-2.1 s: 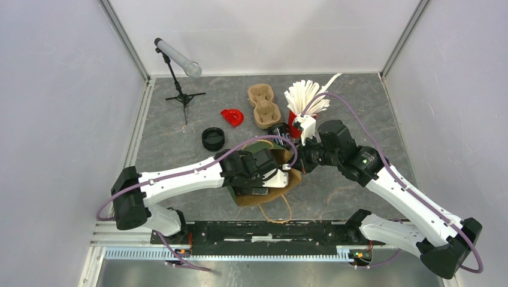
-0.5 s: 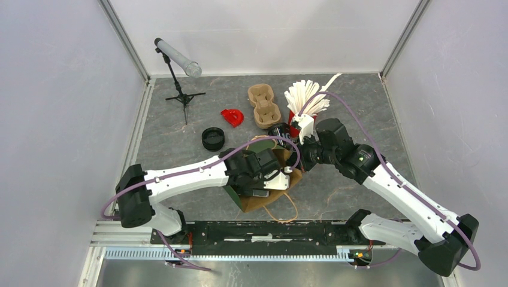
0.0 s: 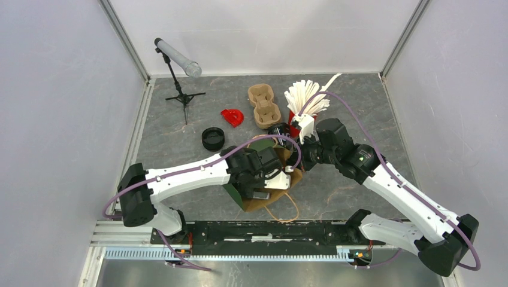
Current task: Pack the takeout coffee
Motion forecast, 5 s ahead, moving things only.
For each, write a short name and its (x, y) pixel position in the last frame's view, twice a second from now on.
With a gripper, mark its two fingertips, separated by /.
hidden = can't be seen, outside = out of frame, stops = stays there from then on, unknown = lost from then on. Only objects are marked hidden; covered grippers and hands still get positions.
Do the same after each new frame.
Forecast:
green paper bag: (261, 175) (261, 173) (261, 171) (261, 169) (261, 168) (261, 167) (261, 168) (262, 168) (261, 167) (263, 164) (261, 162)
robot's left gripper: (248, 165)/(246, 188) (250, 163)/(248, 187) (252, 161)/(250, 185) (252, 161)/(251, 185) (251, 163)/(251, 183) (253, 169)/(253, 180) (244, 175)/(244, 175) (234, 175)/(234, 175) (243, 170)/(243, 170) (238, 169)/(238, 169) (238, 165)/(238, 169)

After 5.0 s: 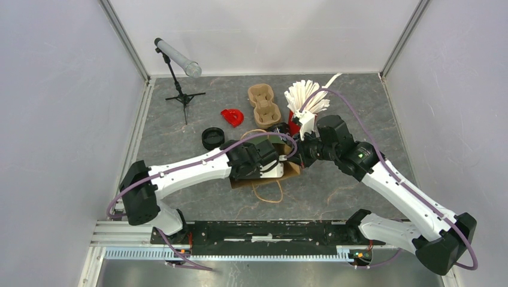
green paper bag: (261, 162) (258, 161) (254, 159) (249, 165) stops
robot's left gripper: (238, 165)/(238, 169) (238, 161)/(239, 169) (241, 158)/(244, 166) (242, 136)/(249, 145) (235, 136)/(244, 145) (237, 126)/(249, 139) (237, 114)/(258, 132) (213, 96)/(240, 105) (206, 103)/(229, 107) (203, 108)/(225, 111) (209, 107)/(229, 109)
robot's right gripper: (286, 158)/(286, 158) (283, 154)/(283, 154) (280, 153)/(280, 153) (276, 156)/(276, 156) (278, 160)/(278, 160) (272, 158)/(277, 158) (267, 136)/(285, 135) (291, 138)/(311, 133) (279, 146)/(296, 139) (279, 144)/(295, 136) (283, 138)/(295, 132)

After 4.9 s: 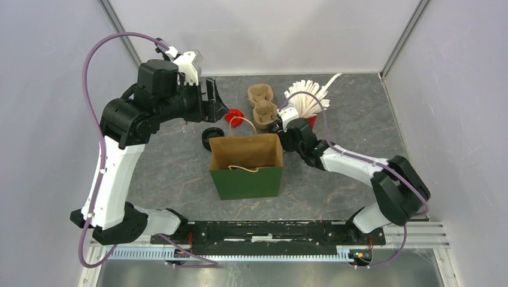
black lettered coffee cup: (281, 134) (289, 121) (287, 73) (278, 71) (272, 76) (271, 89) (260, 109) (248, 119) (243, 123) stops
robot's left gripper: (207, 108)/(228, 110) (217, 91)/(237, 92) (241, 80)/(255, 78) (255, 72)/(263, 74) (266, 79)/(272, 84) (269, 88)/(273, 94) (253, 108)/(259, 122) (242, 117)/(248, 132) (236, 117)/(241, 132) stops
robot's right gripper: (282, 140)/(293, 134) (291, 130)/(303, 125) (286, 85)/(295, 81) (277, 89)/(282, 83) (273, 92)/(278, 86) (272, 108)/(283, 95) (291, 77)/(313, 62) (259, 107)/(273, 95) (257, 117)/(269, 107) (249, 125)/(261, 115) (248, 122)/(262, 112)

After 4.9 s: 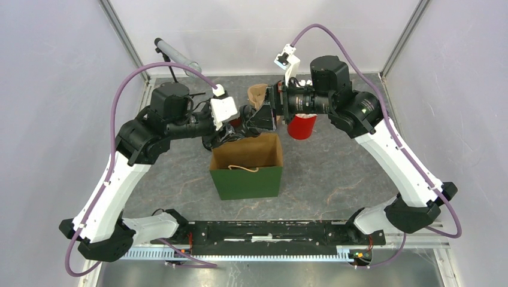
green paper bag: (247, 166) (247, 166) (247, 166) (247, 166) (247, 166) (247, 166) (247, 166) (247, 166) (247, 166) (247, 166) (258, 164)
black lettered coffee cup: (240, 124) (240, 125) (239, 126) (239, 126) (238, 125) (237, 125) (239, 126) (249, 129) (257, 135) (260, 143) (267, 143)
robot's left gripper: (234, 120)/(239, 134) (234, 121)/(238, 136) (234, 121)/(238, 136) (233, 121)/(238, 136) (231, 120)/(236, 135) (229, 120)/(234, 135) (226, 114)/(234, 138) (200, 118)/(220, 141) (203, 138)/(222, 142) (206, 152)/(219, 153) (226, 150)/(226, 150)
robot's right gripper: (248, 123)/(262, 112) (248, 125)/(261, 115) (246, 127)/(259, 116) (246, 127)/(258, 117) (245, 126)/(256, 116) (243, 127)/(254, 116) (245, 125)/(254, 116) (254, 125)/(263, 110) (265, 140)/(273, 121) (264, 151)/(272, 131) (270, 151)/(278, 130)

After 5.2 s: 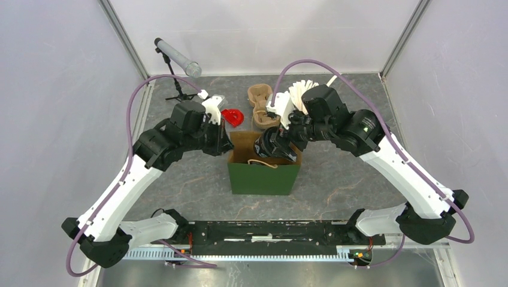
green paper bag: (264, 163) (264, 159) (262, 161) (261, 162) (263, 161) (263, 148) (262, 154) (260, 161) (258, 161) stops
black lettered coffee cup: (271, 143) (274, 145) (270, 157) (261, 165) (261, 165) hidden hidden hidden hidden hidden hidden
robot's left gripper: (234, 147)/(234, 147) (241, 135)/(241, 135) (227, 148)/(240, 151) (223, 150)/(235, 151) (234, 147)/(234, 147) (233, 141)/(233, 141) (226, 149)/(232, 152) (220, 161)/(232, 164) (228, 163)/(229, 164) (228, 173)/(228, 173) (229, 173)/(229, 173)
robot's right gripper: (274, 151)/(282, 130) (277, 150)/(285, 129) (271, 167)/(277, 145) (267, 177)/(272, 154) (269, 176)/(274, 153) (270, 159)/(276, 137) (269, 167)/(273, 145) (272, 178)/(274, 156) (268, 177)/(269, 155) (260, 174)/(261, 152) (254, 171)/(255, 149)

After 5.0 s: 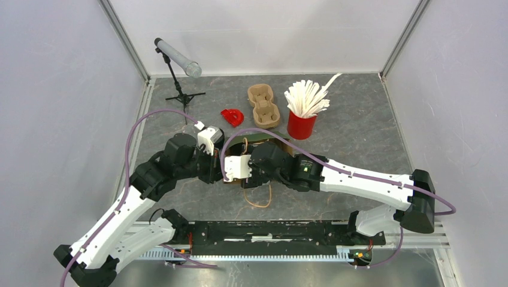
robot's right gripper: (253, 170)/(254, 149) (252, 171)/(252, 150) (258, 172)/(258, 151) (266, 167)/(265, 147) (271, 164)/(267, 144) (271, 166)/(265, 148) (270, 162)/(264, 144) (268, 160)/(262, 142) (267, 158)/(261, 141) (276, 162)/(270, 144) (275, 163)/(269, 146)

